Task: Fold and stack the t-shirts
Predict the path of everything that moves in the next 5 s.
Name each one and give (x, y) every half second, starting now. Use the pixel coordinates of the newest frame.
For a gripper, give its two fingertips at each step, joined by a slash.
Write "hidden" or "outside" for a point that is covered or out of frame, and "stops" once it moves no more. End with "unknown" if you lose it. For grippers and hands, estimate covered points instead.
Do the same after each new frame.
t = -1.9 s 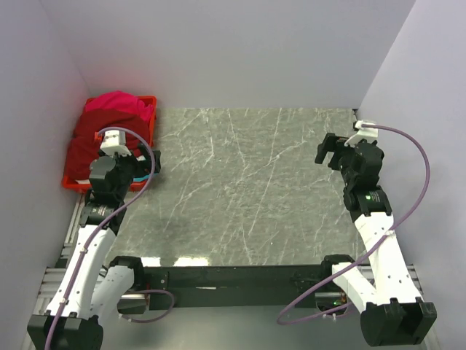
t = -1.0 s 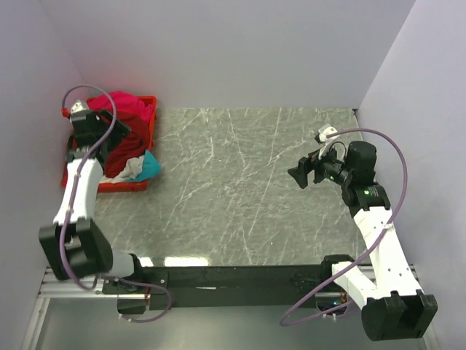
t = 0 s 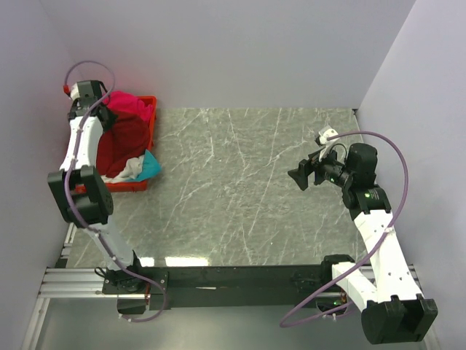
dark red t-shirt: (112, 143) (135, 112) (208, 120) (256, 173) (254, 182) (253, 185) (253, 185) (253, 185) (253, 185) (256, 181) (287, 176)
robot's left gripper: (110, 124)/(110, 124) (98, 49)/(98, 49) (189, 37)/(189, 37) (221, 146)/(234, 145) (215, 163)/(229, 174) (223, 205)/(237, 216) (255, 214)/(265, 230) (260, 217)/(264, 224) (255, 217)/(255, 217) (255, 206)/(255, 206) (294, 153)/(294, 153)
robot's right gripper: (289, 171)/(308, 156) (290, 170)/(308, 156) (292, 169)/(312, 155) (299, 168)/(319, 154) (289, 192)/(299, 179) (292, 195)/(301, 190) (294, 204)/(301, 199) (290, 211)/(296, 206) (292, 210)/(295, 207) (291, 198)/(291, 198) (340, 123)/(340, 123)

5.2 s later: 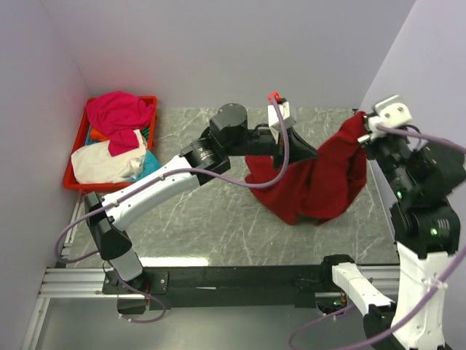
dark red t-shirt: (311, 174) (278, 182) (232, 207) (232, 208) (232, 208) (241, 197) (257, 177) (273, 157) (283, 148) (257, 158) (250, 169)
robot's left gripper: (318, 154)/(318, 154) (249, 161)/(249, 161) (185, 192)/(201, 190) (208, 162)/(221, 163) (203, 173)/(215, 173) (202, 178)/(210, 178) (209, 172)/(209, 172) (239, 116)/(239, 116) (281, 115)/(281, 115) (194, 108)/(194, 108) (161, 149)/(182, 140)
robot's right gripper: (363, 113)/(363, 113) (268, 102)/(268, 102) (220, 150)/(228, 140) (270, 169)/(276, 162) (269, 173)/(276, 167) (266, 174)/(272, 168) (269, 169)/(269, 169) (321, 102)/(321, 102) (396, 50)/(396, 50) (270, 48)/(270, 48) (255, 132)/(265, 125)

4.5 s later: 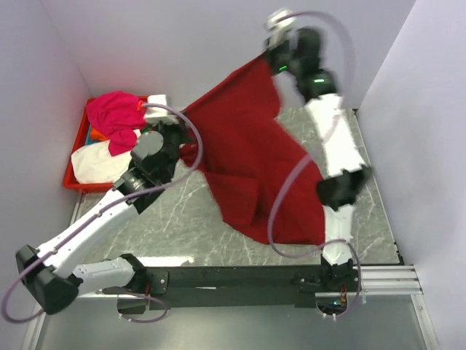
dark red t-shirt: (255, 158) (250, 170) (245, 182) (245, 183) (243, 182) (241, 177) (246, 170) stops
robot's left gripper: (186, 112)/(186, 112) (163, 145)/(184, 138) (190, 175)/(211, 177) (186, 183)/(207, 184) (186, 173)/(208, 175) (188, 116)/(206, 113) (184, 122)/(197, 120) (194, 128)/(196, 127) (180, 123)/(189, 121) (149, 113)/(172, 112) (127, 165)/(154, 163)
robot's right gripper: (260, 56)/(260, 56) (262, 132)/(272, 125) (299, 165)/(308, 160) (306, 168)/(315, 163) (311, 163)/(313, 162) (320, 149)/(320, 149) (323, 136)/(323, 136) (320, 139)/(320, 139) (315, 146)/(324, 142) (250, 199)/(251, 189) (224, 213)/(226, 203)

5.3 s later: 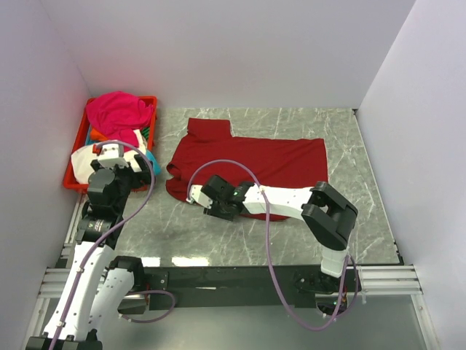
dark red t-shirt: (246, 171) (246, 171) (239, 184) (233, 196) (233, 196) (233, 196) (233, 196) (233, 196) (236, 198) (240, 199) (242, 200)
robot's left gripper: (124, 164)/(150, 161) (124, 164)/(151, 161) (122, 164)/(149, 161) (113, 164)/(141, 159) (121, 164)/(148, 160) (125, 163)/(152, 161) (125, 163)/(152, 161) (125, 163)/(152, 161) (125, 163)/(152, 161) (126, 163)/(153, 161) (144, 158)/(168, 157)
robot's right gripper: (226, 213)/(228, 205) (229, 205)/(229, 205) (213, 217)/(213, 217) (173, 266)/(171, 255) (267, 231)/(267, 220) (287, 246)/(285, 239) (288, 239)/(285, 231) (285, 230)/(285, 230) (313, 234)/(313, 234) (351, 239)/(351, 234) (329, 182)/(335, 175)

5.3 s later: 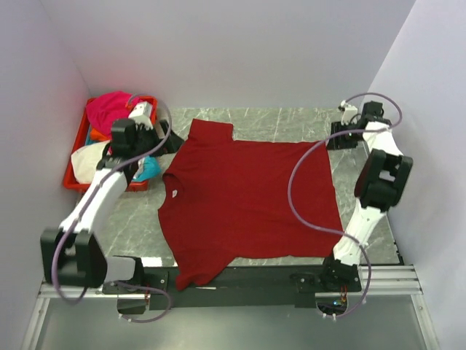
robot's left gripper: (163, 143)/(183, 141) (172, 134)/(188, 130) (175, 132)/(190, 128) (180, 122)/(194, 117) (186, 122)/(200, 119) (190, 126)/(199, 124) (195, 128)/(197, 128) (190, 148)/(190, 148) (177, 130)/(182, 128) (177, 138)/(183, 135) (179, 141)/(183, 140)
robot's right gripper: (326, 149)/(334, 148) (321, 138)/(329, 138) (322, 144)/(327, 144) (320, 145)/(320, 145) (318, 155)/(318, 155) (315, 161)/(315, 161) (314, 160)/(314, 160) (313, 166)/(313, 166) stops

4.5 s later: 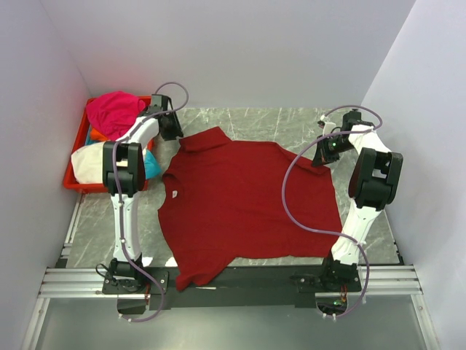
dark red t-shirt: (242, 203) (242, 203) (242, 203) (242, 196) (247, 160) (257, 132) (254, 173) (252, 206) (249, 192) (248, 181) (248, 183)
robot's left gripper: (177, 138)/(183, 136) (179, 141)/(183, 140) (184, 139)/(184, 139) (177, 108)/(177, 108) (160, 66)/(160, 66) (56, 10)/(56, 10) outside (142, 84)/(142, 84) (182, 106)/(182, 106) (184, 100)/(184, 100) (181, 104)/(181, 104)
robot's right gripper: (312, 166)/(312, 166) (312, 166)/(312, 166) (312, 166)/(312, 166) (315, 158)/(315, 158) (339, 108)/(339, 108) (447, 68)/(447, 68) outside (358, 108)/(358, 108) (324, 127)/(324, 127) (328, 115)/(328, 115) (331, 121)/(331, 121)

